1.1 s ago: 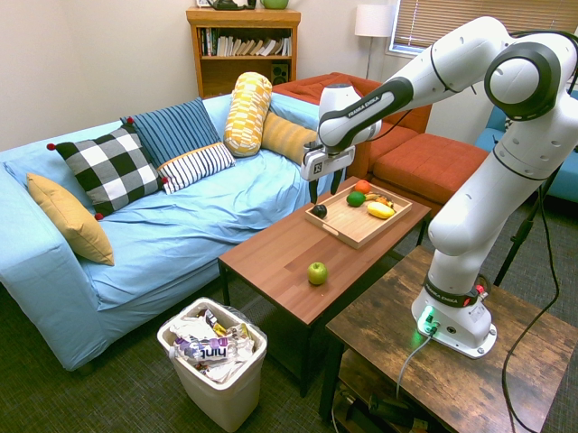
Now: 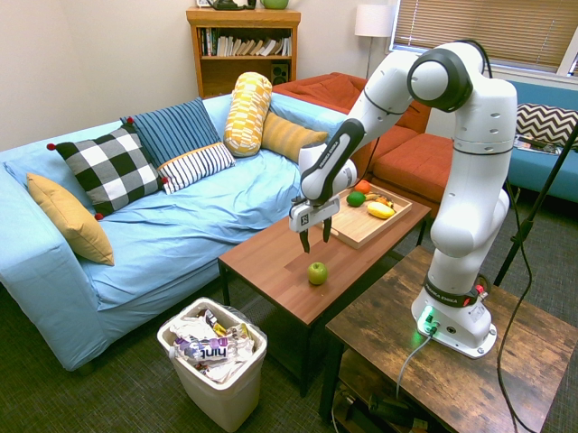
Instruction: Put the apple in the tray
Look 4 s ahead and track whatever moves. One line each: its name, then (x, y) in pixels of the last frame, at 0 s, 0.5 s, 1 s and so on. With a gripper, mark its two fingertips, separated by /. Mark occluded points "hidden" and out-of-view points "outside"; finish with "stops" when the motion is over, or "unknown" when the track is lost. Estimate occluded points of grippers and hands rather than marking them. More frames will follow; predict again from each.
green apple: (317, 273) (317, 273) (317, 273) (320, 243) (322, 212) (349, 198) (361, 207) (356, 213) (353, 213)
robot gripper: (307, 253)/(326, 243) (309, 274)/(327, 263) (311, 282)/(328, 272) (312, 250)/(330, 241) (313, 218)/(331, 211) (340, 204)/(359, 199) (352, 212)/(369, 210) (347, 216)/(365, 216) (344, 216)/(362, 215)

